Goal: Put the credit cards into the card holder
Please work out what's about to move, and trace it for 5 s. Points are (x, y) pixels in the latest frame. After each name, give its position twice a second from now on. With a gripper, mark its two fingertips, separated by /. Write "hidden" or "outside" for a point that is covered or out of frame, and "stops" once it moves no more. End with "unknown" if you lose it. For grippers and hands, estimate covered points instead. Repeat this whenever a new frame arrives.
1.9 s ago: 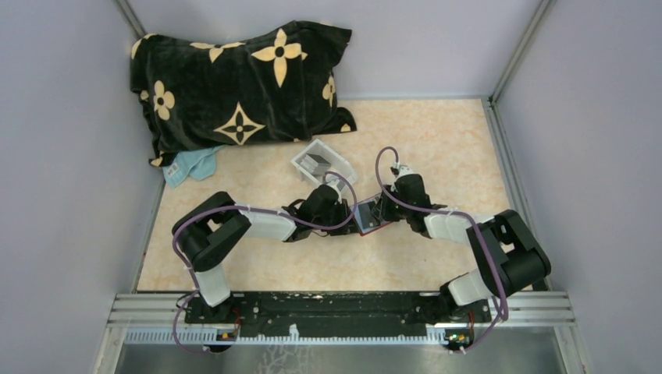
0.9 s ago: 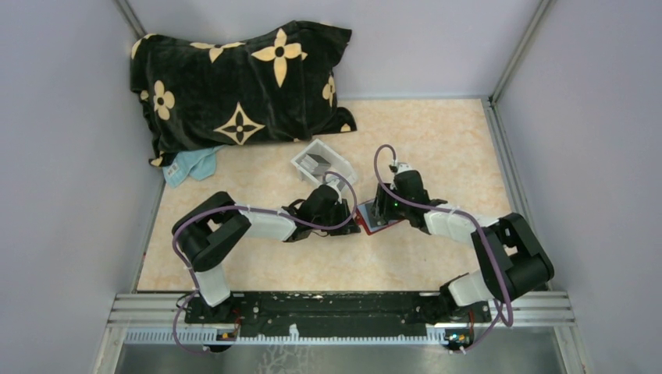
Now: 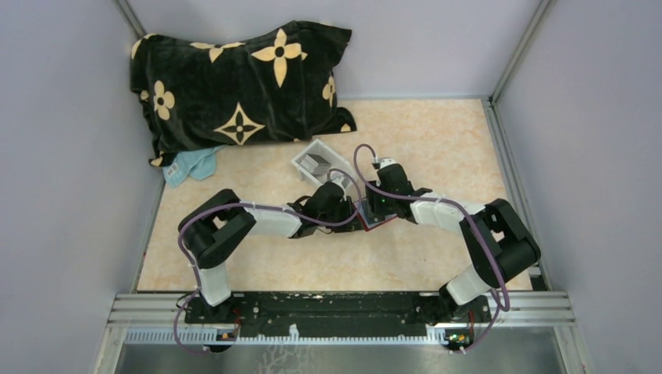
robot's left gripper: (358, 227)/(360, 227) (355, 223)/(356, 222) (353, 220)/(354, 220) (353, 219)/(355, 218) (353, 218)/(355, 218) (348, 216)/(349, 216) (331, 219)/(337, 218) (299, 222)/(313, 218) (276, 217)/(291, 210) (280, 210)/(293, 203) (282, 210)/(295, 202)
robot's right gripper: (367, 209)/(380, 207) (367, 210)/(378, 207) (366, 209)/(377, 206) (363, 207)/(375, 203) (361, 208)/(373, 204) (361, 208)/(374, 203) (361, 201)/(375, 196) (342, 163)/(356, 158) (308, 155)/(320, 150) (302, 157)/(313, 153) (307, 161)/(318, 158)

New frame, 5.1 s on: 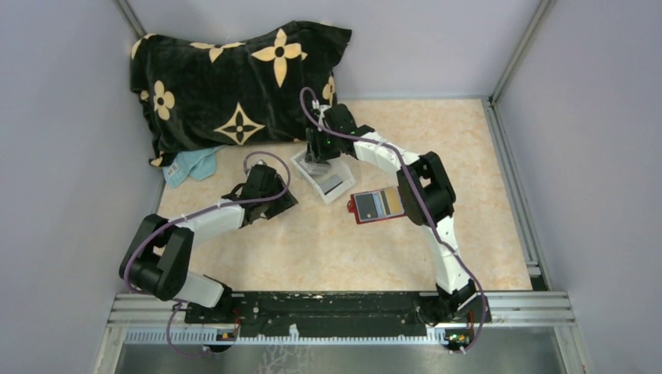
black credit card: (319, 162) (319, 162) (319, 162) (319, 162) (321, 161) (323, 160) (323, 157) (326, 160) (340, 196) (343, 218) (342, 230)
robot's left gripper: (282, 208)/(295, 200) (283, 207)/(295, 199) (283, 206)/(295, 198) (289, 195)/(301, 187) (291, 186)/(304, 178) (292, 183)/(304, 175) (290, 176)/(304, 169) (277, 174)/(294, 166) (306, 184)/(319, 188) (334, 211)/(340, 225) (339, 218)/(342, 227)
robot's right gripper: (306, 160)/(317, 158) (306, 160)/(314, 159) (305, 162)/(312, 161) (305, 162)/(311, 160) (310, 161)/(314, 160) (321, 159)/(321, 159) (329, 150)/(329, 150) (335, 151)/(335, 151) (348, 187)/(348, 187) (351, 212)/(351, 212) (349, 224)/(349, 224)

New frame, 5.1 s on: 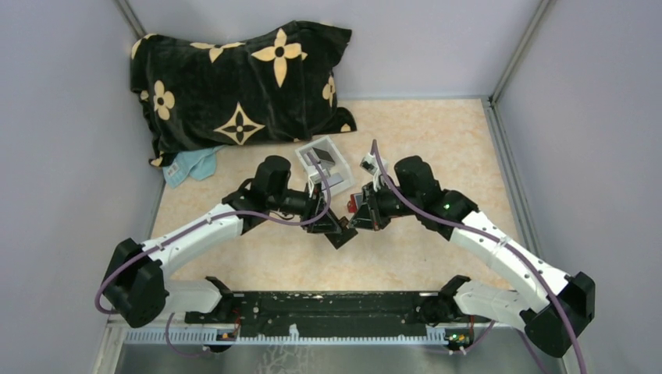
black credit card: (341, 232) (343, 229) (346, 215) (350, 200) (352, 200) (350, 199) (350, 200) (357, 200) (380, 198) (397, 197) (402, 197)
robot's left gripper: (339, 222)/(341, 230) (341, 232)/(341, 232) (343, 215)/(343, 215) (348, 200)/(348, 200) (351, 199)/(351, 199) (347, 200)/(347, 200) (348, 202)/(348, 202) (348, 204)/(350, 202) (345, 207)/(351, 205) (352, 215)/(358, 214) (356, 216)/(363, 216)
robot's right gripper: (349, 223)/(349, 223) (351, 221)/(352, 220) (365, 209)/(371, 206) (362, 203)/(367, 201) (359, 196)/(363, 195) (357, 196)/(362, 194) (353, 201)/(358, 199) (356, 197)/(356, 197) (377, 192)/(377, 192) (403, 197)/(403, 197) (413, 196)/(413, 196)

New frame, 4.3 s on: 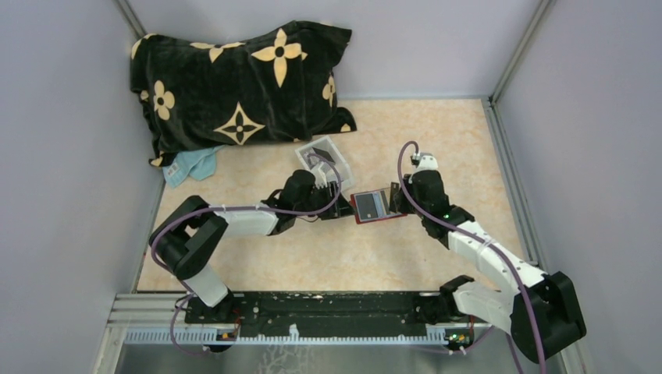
black credit card: (395, 197) (400, 197) (405, 196) (408, 196) (408, 196) (407, 196) (406, 195) (403, 194) (397, 191) (384, 193) (381, 194)
robot's right gripper: (396, 196)/(396, 196) (411, 196)/(411, 196) (413, 196)/(413, 196) (411, 195)/(411, 195) (409, 195)/(409, 195) (408, 195)/(408, 195) (407, 194)/(407, 194) (404, 194)/(404, 194) (399, 187)/(399, 187) (385, 193)/(385, 193) (383, 192)/(383, 192)

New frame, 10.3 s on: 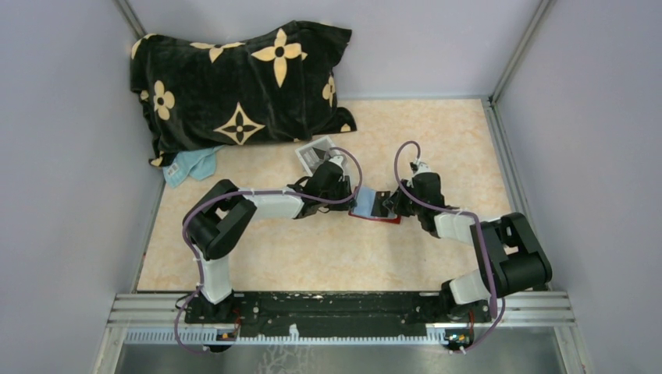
robot's right gripper: (384, 204)/(384, 204) (384, 203)/(384, 203) (383, 204)/(383, 204) (381, 205)/(381, 205) (373, 203)/(377, 204) (369, 203)/(380, 207) (376, 207)/(388, 211) (385, 213)/(391, 214) (382, 212)/(388, 213) (378, 210)/(384, 212) (373, 209)/(382, 210)

